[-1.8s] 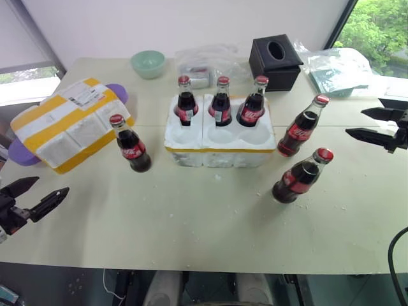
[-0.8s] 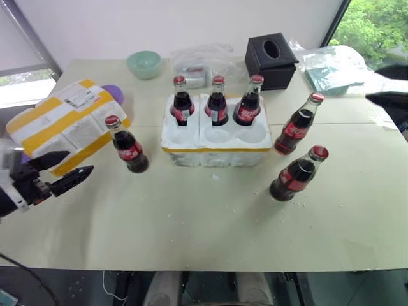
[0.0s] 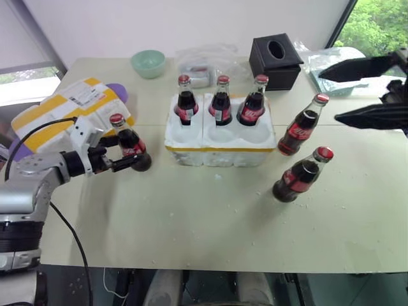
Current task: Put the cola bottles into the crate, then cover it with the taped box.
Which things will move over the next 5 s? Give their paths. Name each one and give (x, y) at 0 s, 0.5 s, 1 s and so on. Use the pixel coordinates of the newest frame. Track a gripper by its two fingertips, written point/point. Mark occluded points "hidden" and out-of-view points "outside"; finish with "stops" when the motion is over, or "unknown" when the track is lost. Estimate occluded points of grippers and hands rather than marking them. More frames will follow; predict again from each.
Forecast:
glass cola bottle: (131, 146) (133, 145) (131, 113) (151, 97) (180, 96) (185, 111) (188, 125) stops
left gripper: (126, 138)/(143, 156) (134, 138)/(151, 153) (135, 111)/(151, 126) (156, 95)/(171, 112) (184, 91)/(196, 112) (189, 107)/(200, 129) (193, 117)/(203, 138) (163, 82)/(166, 106) (170, 101)/(171, 128) (177, 120)/(177, 150) (181, 131)/(181, 163)
right gripper: (317, 76)/(333, 117) (309, 81)/(321, 120) (309, 85)/(321, 125) (310, 92)/(318, 129) (311, 99)/(312, 133) (310, 97)/(310, 129) (306, 98)/(303, 129) (331, 102)/(323, 129) (324, 128)/(311, 150) (316, 154)/(300, 170) (306, 169)/(287, 179)

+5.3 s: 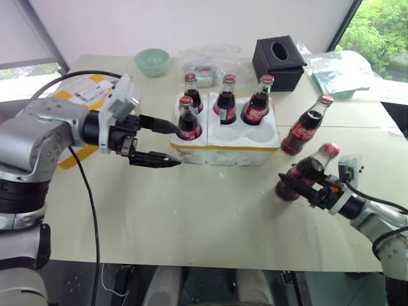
glass cola bottle: (305, 174) (324, 118) (245, 96) (228, 113) (218, 127) stops
glass cola bottle: (302, 128) (302, 128) (302, 128) (302, 128) (302, 128) (302, 128) (300, 127) (299, 126) (294, 124) (277, 121) (260, 119)
left gripper: (181, 131)/(182, 162) (178, 131)/(181, 162) (172, 131)/(180, 161) (165, 124)/(177, 152) (169, 119)/(180, 147) (172, 114)/(183, 142) stops
right gripper: (298, 168)/(279, 175) (309, 117)/(290, 126) (236, 95)/(217, 105) (223, 115)/(205, 127) (215, 115)/(198, 136) (289, 125)/(270, 140) (310, 128)/(291, 138) (301, 122)/(284, 129) (291, 119)/(274, 125) (273, 117)/(257, 126) (255, 115)/(239, 127)

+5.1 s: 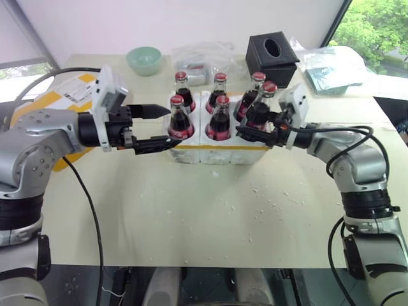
glass cola bottle: (256, 118) (252, 126) (251, 128) (251, 128) (251, 128) (251, 128) (251, 128) (251, 128) (251, 128) (251, 128) hidden
white foam box with yellow tape: (68, 121) (68, 121) (68, 121) (68, 121) (67, 121) (65, 119) (66, 119) (63, 114) (70, 41) (175, 38) (207, 61)
left gripper: (171, 112)/(183, 140) (144, 115)/(160, 141) (65, 128)/(86, 151) (4, 138)/(25, 158) (8, 137)/(24, 153) (10, 140)/(18, 149) (12, 141)/(18, 148) (11, 135)/(17, 142) (2, 60)/(9, 69) (98, 42)/(104, 52) (126, 54)/(134, 74)
right gripper: (251, 114)/(235, 128) (259, 115)/(242, 133) (284, 96)/(272, 122) (300, 79)/(292, 111) (293, 79)/(285, 112) (299, 75)/(289, 108) (300, 79)/(289, 111) (302, 81)/(291, 113) (311, 92)/(299, 121) (315, 105)/(302, 130) (315, 106)/(301, 130)

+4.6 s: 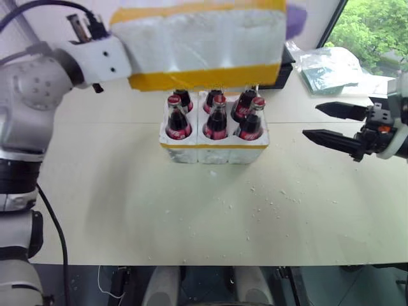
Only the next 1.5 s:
white foam box with yellow tape: (201, 42) (208, 66) (216, 90) (219, 100)
left gripper: (123, 42)/(127, 52) (127, 57)/(136, 79) (131, 72)/(145, 106) (127, 84)/(146, 121)

